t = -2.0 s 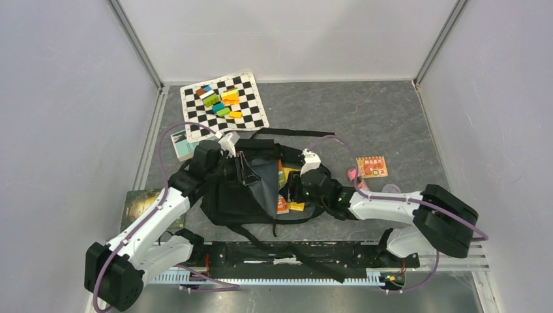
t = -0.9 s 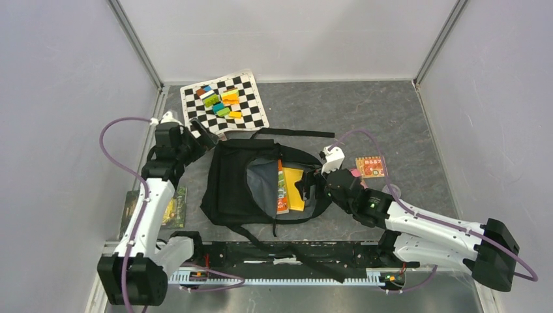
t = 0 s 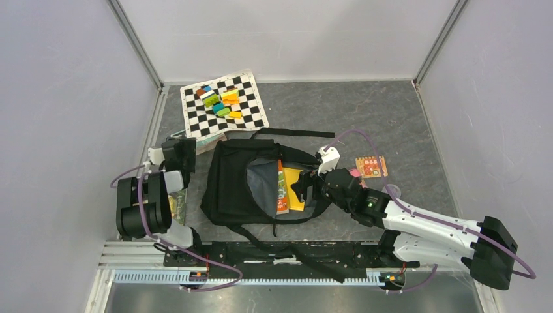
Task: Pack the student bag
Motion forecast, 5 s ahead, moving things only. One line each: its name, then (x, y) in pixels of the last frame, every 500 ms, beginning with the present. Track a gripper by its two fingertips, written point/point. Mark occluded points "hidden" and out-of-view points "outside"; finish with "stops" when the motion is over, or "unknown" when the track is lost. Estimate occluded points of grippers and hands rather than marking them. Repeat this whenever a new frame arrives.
paperback with teal back and illustrated front: (199, 137) (200, 136) (187, 144) (178, 142) (203, 126) (244, 126) (274, 146) (292, 172) (322, 214) (321, 232) (317, 247)
robot's left gripper: (193, 158)/(194, 139) (194, 147)/(194, 145) (181, 147)/(182, 146) (166, 154)/(166, 153) (187, 118)/(188, 118) (233, 128)/(234, 128) (251, 139)/(251, 139) (256, 136)/(259, 146) (242, 162)/(258, 163) (248, 181)/(264, 182) (245, 183)/(261, 185)
robot's right gripper: (292, 185)/(312, 176) (292, 185)/(313, 176) (295, 186)/(316, 177) (299, 185)/(319, 177) (296, 178)/(317, 162) (285, 172)/(300, 153) (280, 178)/(289, 158) (285, 178)/(290, 168) (315, 178)/(315, 178) (312, 197)/(323, 189) (314, 227)/(328, 213)

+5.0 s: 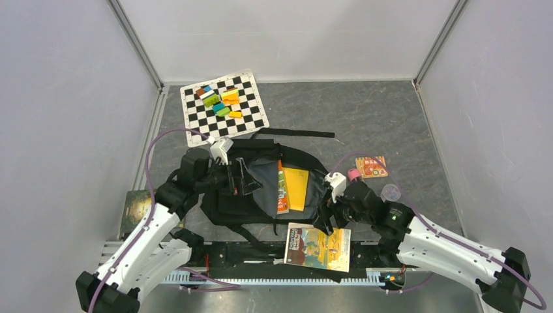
paperback with teal back and illustrated front: (317, 247) (313, 246) (309, 243) (294, 200) (289, 157) (274, 146) (270, 157) (266, 168) (264, 170) (264, 166) (269, 163)
robot's left gripper: (246, 184)/(262, 185) (240, 190)/(256, 193) (243, 194)/(258, 198) (242, 178)/(254, 188) (240, 157)/(251, 163) (256, 141)/(264, 143) (262, 149)/(263, 150) (263, 163)/(263, 166) (262, 163)/(262, 167) (261, 160)/(261, 164) (250, 147)/(261, 159)
robot's right gripper: (314, 225)/(328, 211) (314, 245)/(324, 229) (313, 237)/(313, 236) (302, 187)/(303, 185) (304, 151)/(306, 149) (285, 144)/(286, 142) (285, 149)/(303, 136) (277, 177)/(279, 156) (274, 191)/(266, 175) (276, 186)/(275, 180) (282, 174)/(285, 170)

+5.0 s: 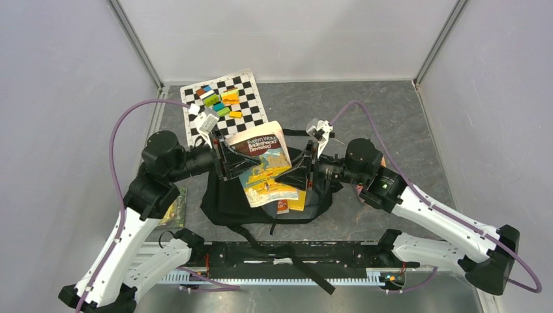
paperback with teal back and illustrated front: (264, 163) (311, 154) (311, 184) (304, 188) (296, 193) (288, 189) (287, 179) (273, 180) (270, 181) (267, 182) (264, 182)
robot's left gripper: (255, 154)/(259, 159) (242, 161)/(260, 166) (250, 182)/(259, 183) (261, 176)/(261, 176) (263, 178)/(263, 178) (264, 177)/(264, 177) (264, 178)/(264, 178) (265, 177)/(265, 177) (265, 174)/(265, 174) (263, 174)/(263, 174) (238, 175)/(238, 175)
robot's right gripper: (277, 175)/(278, 171) (314, 166)/(319, 165) (314, 195)/(317, 195) (307, 197)/(310, 199) (299, 202)/(302, 204) (289, 199)/(293, 200) (291, 186)/(295, 187) (272, 190)/(276, 191) (275, 185)/(288, 183) (276, 185)/(279, 184) (270, 185)/(276, 183)

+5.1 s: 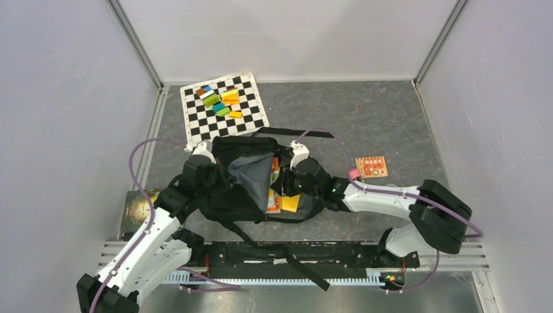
dark green and gold book: (154, 210) (154, 210) (154, 210) (154, 210) (154, 210) (156, 201) (163, 175) (164, 165) (163, 165) (162, 165) (163, 156)
robot's left gripper: (235, 178)/(235, 178) (214, 182)/(234, 171) (189, 163)/(210, 148) (137, 209)/(142, 184) (139, 234)/(138, 209) (151, 227)/(152, 205) (167, 187)/(175, 170) (147, 196)/(154, 174) (139, 197)/(147, 175) (142, 193)/(149, 174) (150, 180)/(151, 177)
robot's right gripper: (272, 186)/(278, 183) (289, 177)/(306, 171) (286, 181)/(305, 171) (284, 184)/(302, 173) (285, 188)/(303, 176) (286, 187)/(304, 175) (273, 164)/(291, 149) (262, 167)/(279, 152) (269, 178)/(285, 163) (270, 179)/(286, 164) (269, 174)/(285, 160)

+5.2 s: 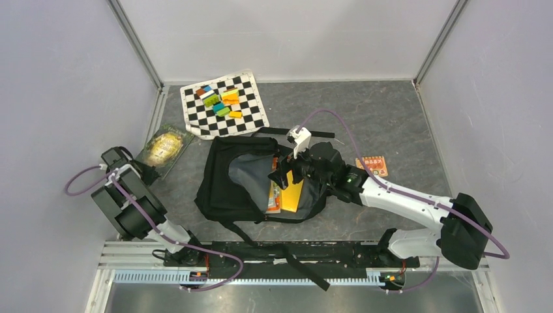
dark green and gold book: (163, 151) (164, 150) (164, 150) (163, 150) (163, 150) (164, 149) (170, 146) (174, 143) stops
robot's left gripper: (157, 175)/(158, 175) (168, 174)/(174, 165) (146, 185)/(155, 165) (144, 176)/(150, 160) (147, 174)/(151, 161) (148, 168)/(150, 162) (160, 160)/(160, 159) (159, 165)/(169, 149) (156, 154)/(174, 141) (152, 150)/(171, 140) (156, 149)/(175, 139)
robot's right gripper: (269, 174)/(285, 161) (271, 175)/(287, 161) (272, 176)/(288, 162) (273, 180)/(289, 167) (272, 179)/(288, 166) (272, 179)/(288, 166) (273, 180)/(288, 167) (267, 174)/(284, 160) (239, 156)/(256, 139) (244, 171)/(260, 154) (247, 176)/(261, 159)

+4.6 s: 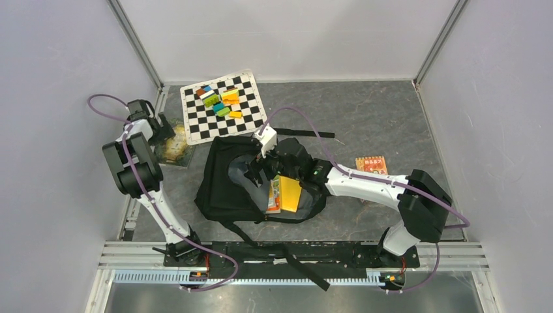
paperback with teal back and illustrated front: (264, 182) (264, 182) (264, 182) (269, 183) (279, 185) (289, 187) (299, 188) stops
dark green and gold book: (174, 144) (177, 144) (187, 147) stops
black backpack: (262, 179) (262, 179) (262, 179) (268, 180) (278, 182) (288, 183) (298, 184) stops
yellow book: (289, 190) (289, 190) (289, 190) (294, 191) (304, 193) (314, 194) (324, 195) stops
orange illustrated book: (273, 185) (273, 185) (273, 185) (279, 186) (289, 188) (299, 190) (310, 191) stops
robot's left gripper: (152, 148)/(171, 138) (159, 150)/(179, 141) (180, 158)/(197, 154) (183, 164)/(205, 158) (209, 185)/(227, 174) (237, 187)/(254, 179) (246, 186)/(266, 179) (196, 157)/(214, 143) (163, 157)/(179, 142) (166, 164)/(182, 149) (172, 157)/(185, 145)
robot's right gripper: (245, 174)/(260, 157) (249, 176)/(264, 159) (258, 173)/(275, 156) (254, 161)/(271, 144) (254, 165)/(271, 148) (262, 163)/(281, 146) (265, 164)/(284, 147) (234, 148)/(254, 134) (200, 160)/(217, 152) (205, 164)/(218, 162) (199, 161)/(210, 159)

